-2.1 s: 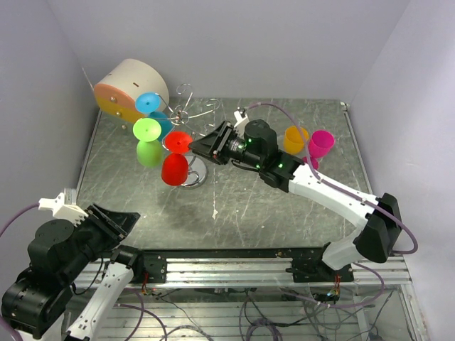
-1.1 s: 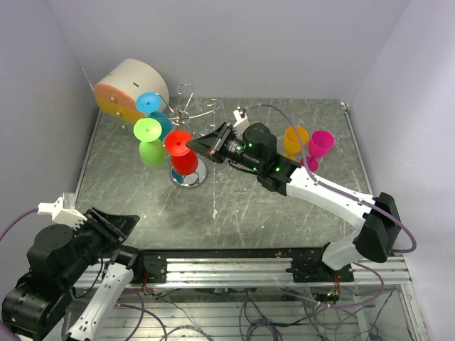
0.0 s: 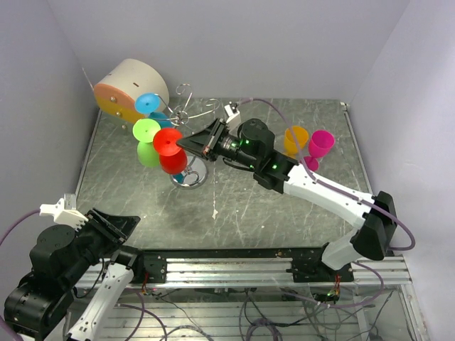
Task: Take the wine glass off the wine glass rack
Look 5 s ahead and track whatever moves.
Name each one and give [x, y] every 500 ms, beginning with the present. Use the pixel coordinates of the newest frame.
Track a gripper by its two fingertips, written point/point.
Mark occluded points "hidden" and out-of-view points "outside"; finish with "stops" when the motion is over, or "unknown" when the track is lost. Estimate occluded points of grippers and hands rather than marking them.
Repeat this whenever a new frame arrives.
red wine glass: [171, 153] [171, 155] [177, 151] [192, 147] [213, 137] [241, 128] [268, 118] [241, 113] [219, 120] [220, 124] [208, 134]
green wine glass: [149, 145] [150, 145] [149, 145] [154, 158] [152, 159] [153, 158] stops
robot's left gripper: [133, 221]/[138, 217] [133, 221]/[138, 217] [133, 222]/[137, 217] [133, 223]/[138, 218] [133, 222]/[138, 218] [145, 199]/[152, 192] [182, 156]/[186, 146] [188, 154]/[190, 142] [187, 157]/[189, 146] [184, 171]/[185, 159] [184, 174]/[184, 163]
robot's right gripper: [177, 142]/[178, 143] [175, 143]/[176, 144] [179, 138]/[180, 139] [196, 139]/[196, 139] [201, 137]/[201, 138] [238, 149]/[238, 150] [258, 135]/[259, 134] [241, 139]/[242, 138] [206, 171]/[206, 170] [211, 169]/[212, 168] [200, 179]/[200, 178]

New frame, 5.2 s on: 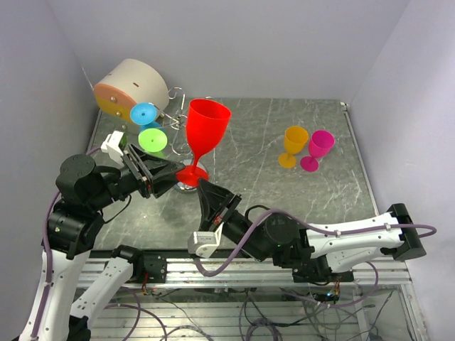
red wine glass: [203, 137] [204, 151] [193, 177] [186, 191] [189, 185] [192, 180] [197, 174] [236, 127] [277, 82] [273, 111] [268, 129]
robot's left gripper: [184, 174]/[184, 165] [182, 173]/[182, 173] [163, 191]/[163, 191] [154, 203]/[154, 203] [155, 197]/[155, 197] [160, 190]/[160, 190] [159, 190]/[161, 188] [155, 194]/[160, 190] [151, 202]/[155, 198] [146, 209]/[151, 206] [146, 213]/[150, 210]
robot's right gripper: [197, 181]/[197, 180] [205, 188]/[210, 179] [257, 170]/[258, 169] [251, 105]/[254, 103] [233, 161]/[237, 150] [215, 163]/[219, 155] [213, 158]/[213, 157] [287, 104]/[288, 103] [295, 75]/[296, 75] [278, 114]/[279, 114] [277, 127]/[278, 126]

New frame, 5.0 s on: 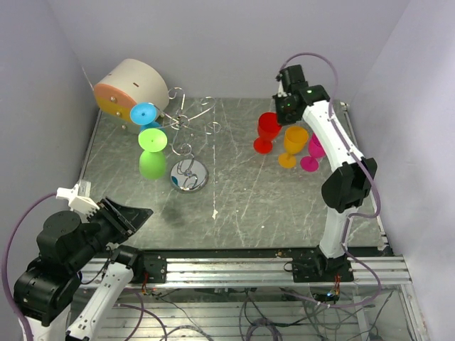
red wine glass: [267, 131] [295, 120] [296, 125] stops
robot's left gripper: [146, 213]/[151, 210] [147, 213]/[151, 210] [146, 214]/[151, 211] [144, 215]/[151, 210] [148, 180]/[156, 174] [161, 155]/[168, 149] [145, 136]/[152, 131] [144, 44]/[154, 37] [105, 104]/[109, 95] [145, 139]/[149, 134] [154, 151]/[158, 145]
robot's right gripper: [281, 124]/[282, 124] [309, 118]/[310, 118] [310, 123]/[311, 124] [309, 114]/[316, 115] [321, 96]/[329, 97] [317, 118]/[324, 119] [317, 120]/[323, 120] [315, 121]/[321, 122] [313, 124]/[320, 124] [307, 130]/[317, 128] [307, 130]/[317, 129]

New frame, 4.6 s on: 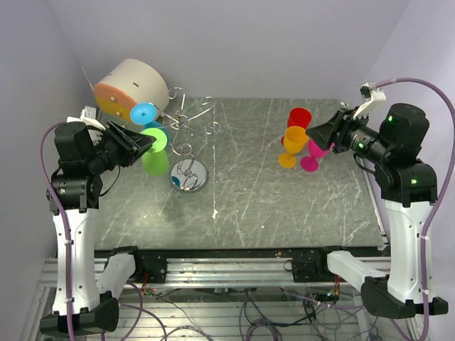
green wine glass: [154, 155] [153, 156] [153, 156] [152, 155] [150, 155] [146, 153] [142, 148] [149, 142] [158, 142] [161, 137] [161, 130]
robot's left gripper: [151, 144]/[154, 139] [154, 157]/[159, 150] [154, 161]/[159, 153] [154, 153]/[157, 147] [154, 146]/[154, 146] [151, 143]/[151, 143] [145, 134]/[145, 134] [151, 127]/[151, 127] [162, 128]/[162, 128] [166, 146]/[166, 146] [157, 161]/[157, 161]

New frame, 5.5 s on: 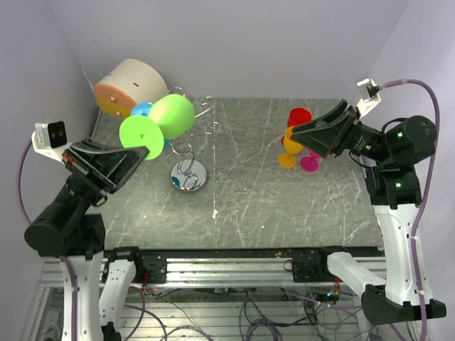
green wine glass: [162, 124] [174, 134] [183, 161] [188, 177] [190, 177] [194, 159] [237, 90] hidden hidden [340, 119] [333, 127]
robot's left gripper: [146, 145]/[146, 145] [135, 163]/[135, 163] [156, 205]/[156, 205] [156, 214]/[156, 214] [157, 213]/[157, 213] [166, 203]/[153, 215] [169, 211]/[159, 228] [121, 183]/[130, 183] [110, 192]/[120, 188] [110, 199]/[119, 195] [112, 200]/[121, 196]
robot's right gripper: [292, 134]/[293, 128] [290, 131]/[286, 119] [252, 137]/[245, 123] [235, 169]/[223, 153] [226, 178]/[215, 165] [221, 176]/[220, 174] [244, 106]/[244, 105] [325, 85]/[327, 85] [348, 94]/[349, 94] [331, 113]/[332, 113] [324, 124]/[325, 124]

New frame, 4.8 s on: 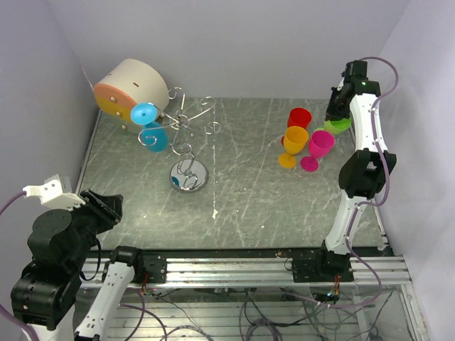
green wine glass: [334, 126] [330, 128] [326, 127] stops
robot's left gripper: [111, 199]/[120, 195] [111, 201]/[122, 196] [111, 202]/[126, 194] [118, 176]/[133, 166] [122, 140]/[134, 126] [141, 107]/[150, 100] [82, 80]/[85, 67] [120, 130]/[119, 121] [122, 120]/[124, 111] [127, 127]/[129, 118] [137, 122]/[138, 116]
robot's right gripper: [327, 120]/[328, 120] [322, 124]/[325, 124] [328, 110]/[335, 112] [330, 114]/[338, 116] [331, 121]/[338, 123] [327, 123]/[335, 124] [325, 123]/[333, 123] [324, 124]/[331, 125] [319, 129]/[326, 129] stops

